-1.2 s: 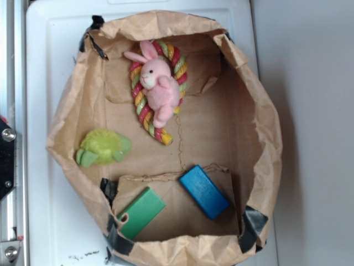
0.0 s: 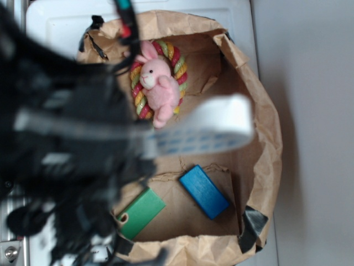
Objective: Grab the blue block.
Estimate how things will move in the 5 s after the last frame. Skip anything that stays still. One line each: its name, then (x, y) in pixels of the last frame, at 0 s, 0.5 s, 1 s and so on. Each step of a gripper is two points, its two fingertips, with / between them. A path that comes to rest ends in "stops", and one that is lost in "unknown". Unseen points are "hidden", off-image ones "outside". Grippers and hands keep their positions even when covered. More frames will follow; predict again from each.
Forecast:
black robot gripper: (102, 242)/(110, 139) (171, 190)/(183, 98) (183, 186)/(213, 106) (171, 200)/(204, 122) (163, 208)/(197, 131) (160, 207)/(194, 130) (165, 207)/(199, 130) (175, 209)/(213, 141) (179, 214)/(223, 153) (176, 216)/(223, 153) (172, 212)/(220, 151)

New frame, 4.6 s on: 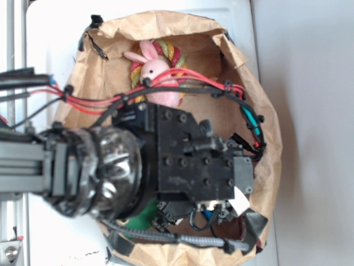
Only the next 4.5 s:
blue block: (204, 192) hidden hidden hidden hidden hidden hidden hidden (178, 120) (169, 107)
green block: (139, 213) (140, 217) (140, 219) hidden hidden hidden hidden (139, 221) stops
black robot gripper: (176, 216)/(223, 152) (171, 211)/(219, 151) (173, 208)/(220, 151) (180, 213)/(224, 156) (187, 217)/(227, 162) (191, 213)/(225, 167) (197, 203)/(217, 174) (203, 177)/(217, 143) (184, 150)/(195, 112) (165, 129)/(173, 87)

